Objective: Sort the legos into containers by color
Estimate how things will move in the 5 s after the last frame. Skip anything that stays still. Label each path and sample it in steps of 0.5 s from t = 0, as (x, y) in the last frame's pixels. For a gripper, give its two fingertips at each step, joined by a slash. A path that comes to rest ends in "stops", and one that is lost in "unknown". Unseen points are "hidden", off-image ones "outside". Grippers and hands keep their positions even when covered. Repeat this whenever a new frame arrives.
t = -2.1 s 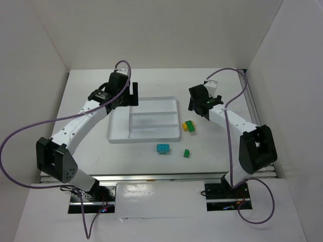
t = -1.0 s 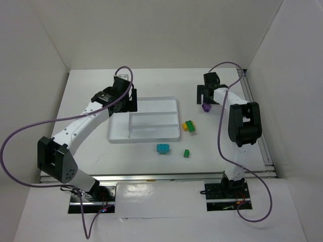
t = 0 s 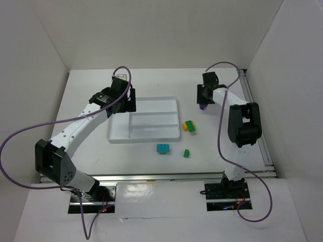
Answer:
purple rounded lego: (203, 105) (160, 96) (146, 105) (144, 105) (144, 104) (144, 104) (144, 104) (144, 104) (144, 104) hidden hidden
yellow-orange lego: (187, 126) (187, 126) (187, 126) (187, 126) (187, 126) (188, 125) (189, 118) (187, 102) (184, 103) (183, 105) (182, 107)
long green lego: (190, 126) (190, 126) (190, 126) (190, 126) (190, 126) (191, 126) (193, 119) (193, 104) (190, 105) (190, 106) (189, 109)
robot's left gripper: (114, 108)/(132, 107) (113, 114)/(130, 113) (112, 116)/(130, 114) (112, 115)/(130, 113) (114, 114)/(132, 112) (115, 114)/(132, 113) (124, 113)/(141, 113) (158, 105)/(168, 114) (176, 103)/(181, 118) (179, 106)/(185, 120) (176, 100)/(184, 115)
robot's right gripper: (199, 103)/(207, 103) (154, 93)/(161, 91) (139, 101)/(150, 98) (165, 102)/(179, 100) (186, 123)/(199, 122) (189, 125)/(196, 124) (189, 121)/(195, 121) (191, 98)/(195, 98) (187, 103)/(191, 104) (187, 105)/(191, 106) (186, 107)/(189, 108)

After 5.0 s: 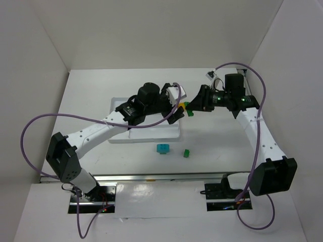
yellow-orange lego: (182, 107) (181, 108) (182, 109) (175, 107) (163, 114) (159, 119) (159, 119) (159, 119) hidden hidden (159, 119)
long green lego: (189, 109) (188, 111) (187, 111) (190, 110) (194, 109) (195, 110) (187, 117) (165, 132) (151, 132) (145, 131) (146, 134)
robot's left gripper: (176, 100)/(184, 115) (180, 105)/(185, 116) (181, 109)/(184, 115) (175, 106)/(178, 112) (155, 113)/(160, 115) (156, 119)/(161, 120) (149, 114)/(163, 117) (112, 87)/(130, 84) (112, 93)/(129, 90) (112, 95)/(129, 91) (115, 95)/(132, 92)
robot's right gripper: (186, 108)/(189, 108) (184, 110)/(188, 110) (185, 110)/(188, 110) (187, 110)/(190, 110) (192, 107)/(196, 107) (193, 109)/(197, 110) (185, 114)/(189, 114) (160, 135)/(165, 133) (147, 131)/(152, 129) (139, 132)/(150, 125) (162, 127)/(176, 123)

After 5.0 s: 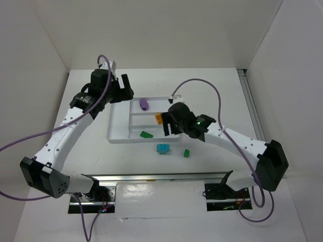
small green lego: (186, 153) (186, 153) hidden hidden hidden hidden (116, 109) stops
robot's left gripper: (116, 95)/(133, 93) (128, 101)/(144, 101) (121, 98)/(138, 97) (115, 85)/(133, 84) (100, 81)/(119, 77) (98, 87)/(117, 82) (103, 87)/(122, 83) (112, 90)/(129, 87) stops
robot's right gripper: (165, 129)/(178, 126) (182, 152)/(195, 153) (185, 152)/(189, 153) (168, 126)/(172, 126) (125, 114)/(129, 113) (110, 111)/(120, 107) (138, 121)/(150, 117) (159, 142)/(171, 133) (160, 153)/(169, 141) (161, 154)/(169, 142) (157, 152)/(165, 141)

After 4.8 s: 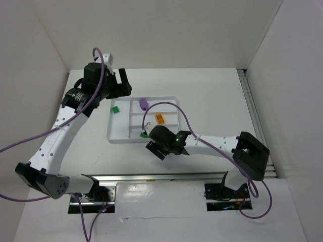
teal rounded lego: hidden hidden hidden (160, 143) (178, 112) (177, 109) (167, 110) (164, 110) (164, 110) (165, 108) (169, 106)
square green lego: hidden hidden hidden (159, 146) (173, 115) (170, 111) (162, 114) (158, 114) (158, 114) (158, 113) (151, 110)
robot's left gripper: (113, 90)/(131, 88) (113, 90)/(131, 88) (113, 91)/(131, 89) (117, 93)/(134, 92) (149, 108)/(152, 113) (156, 107)/(154, 114) (161, 106)/(159, 113) (159, 111)/(158, 116) (158, 112)/(158, 115) (158, 111)/(158, 115) (151, 107)/(152, 110)
robot's right gripper: (159, 153)/(167, 142) (159, 154)/(166, 144) (161, 150)/(165, 145) (160, 146)/(165, 141) (180, 111)/(184, 109) (178, 108)/(180, 106) (166, 112)/(168, 109) (164, 111)/(166, 108) (164, 111)/(166, 108) (165, 111)/(167, 108) (169, 106)/(172, 103)

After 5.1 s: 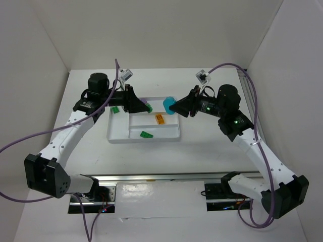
teal rounded lego: (170, 105) (172, 104) (172, 104) (173, 104) (173, 104) (175, 105) (176, 107) (176, 107) (177, 108) stops
square green lego: (148, 108) (145, 119) (147, 127) (151, 130) stops
robot's left gripper: (147, 107)/(149, 109) (140, 113)/(145, 114) (143, 129)/(148, 130) (145, 128)/(156, 130) (122, 106)/(133, 104) (114, 115)/(122, 110) (113, 116)/(123, 110) (113, 114)/(121, 109) (116, 110)/(121, 108) (128, 112)/(134, 110) (136, 128)/(142, 127)
robot's right gripper: (170, 106)/(173, 104) (171, 105)/(176, 103) (172, 105)/(177, 103) (172, 105)/(177, 103) (172, 106)/(177, 104) (175, 106)/(179, 104) (176, 107)/(180, 105) (176, 108)/(181, 106) (177, 109)/(181, 107) stops

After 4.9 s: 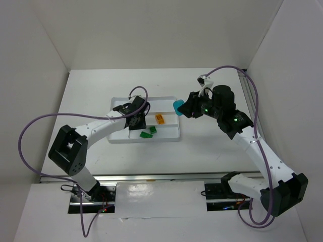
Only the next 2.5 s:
teal rounded lego: (179, 107) (177, 108) (153, 114) (119, 113) (116, 122) (117, 122)
robot's left gripper: (137, 128)/(143, 127) (132, 130)/(142, 128) (107, 92)/(125, 85) (90, 84)/(109, 76) (92, 88)/(111, 81) (97, 89)/(116, 83)
robot's right gripper: (179, 108)/(184, 106) (179, 108)/(184, 107) (153, 117)/(157, 115) (117, 113)/(121, 110) (114, 118)/(125, 110) (167, 91)/(184, 91)

